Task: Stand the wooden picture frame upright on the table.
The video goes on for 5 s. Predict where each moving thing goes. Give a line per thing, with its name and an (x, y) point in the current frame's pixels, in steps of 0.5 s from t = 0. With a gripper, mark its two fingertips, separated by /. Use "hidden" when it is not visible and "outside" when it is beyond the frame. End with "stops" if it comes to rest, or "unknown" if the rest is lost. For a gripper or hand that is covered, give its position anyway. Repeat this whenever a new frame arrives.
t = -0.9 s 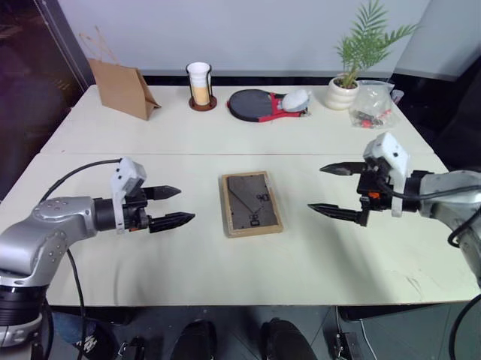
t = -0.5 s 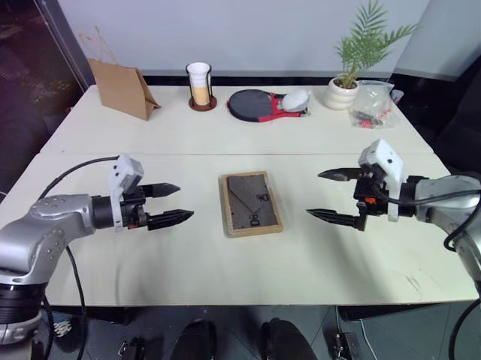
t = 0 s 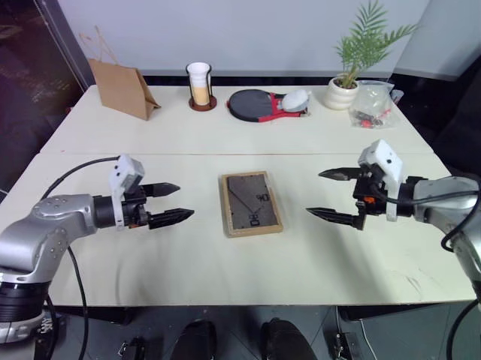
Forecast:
wooden picture frame: (250, 204) (250, 204) (250, 204) (248, 207) (241, 217) (236, 219) (235, 220) (230, 219) (227, 213) (229, 208) (236, 203)
left gripper: (180, 187)/(195, 211) (187, 192)/(195, 205) (211, 203)/(213, 209) (223, 214)/(221, 216) (214, 224)/(212, 226) (209, 225)/(207, 227) (211, 233)/(207, 235) (216, 232)/(210, 234) (220, 229)/(213, 232) (224, 228)/(218, 232) (233, 226)/(227, 231)
right gripper: (318, 175)/(305, 209) (310, 174)/(300, 197) (290, 196)/(287, 206) (275, 213)/(276, 216) (268, 224)/(269, 227) (264, 230)/(265, 233) (270, 227)/(271, 229) (260, 229)/(260, 232) (251, 229)/(252, 233) (270, 189)/(271, 191) (253, 168)/(242, 185)

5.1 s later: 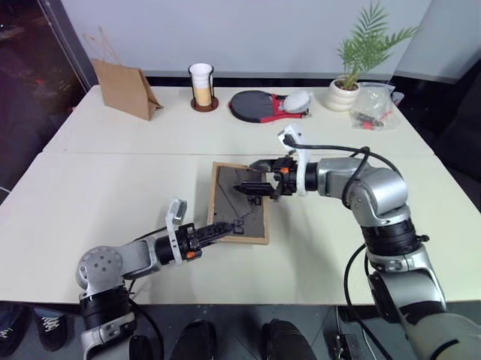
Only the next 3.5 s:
wooden picture frame: (238, 202) (239, 206) (235, 201) (237, 200) (237, 199) (237, 190) (236, 169) (237, 178)
left gripper: (234, 226)/(228, 230) (236, 229)/(230, 234) (232, 224)/(226, 229) (233, 224)/(227, 229) (233, 223)/(227, 229) (222, 222)/(213, 232) (183, 227)/(170, 213) (192, 218)/(179, 203)
right gripper: (247, 166)/(233, 187) (224, 191)/(215, 196) (265, 163)/(250, 189) (267, 171)/(263, 152) (255, 178)/(250, 163) (249, 176)/(244, 167) (252, 178)/(252, 164) (245, 205)/(247, 193)

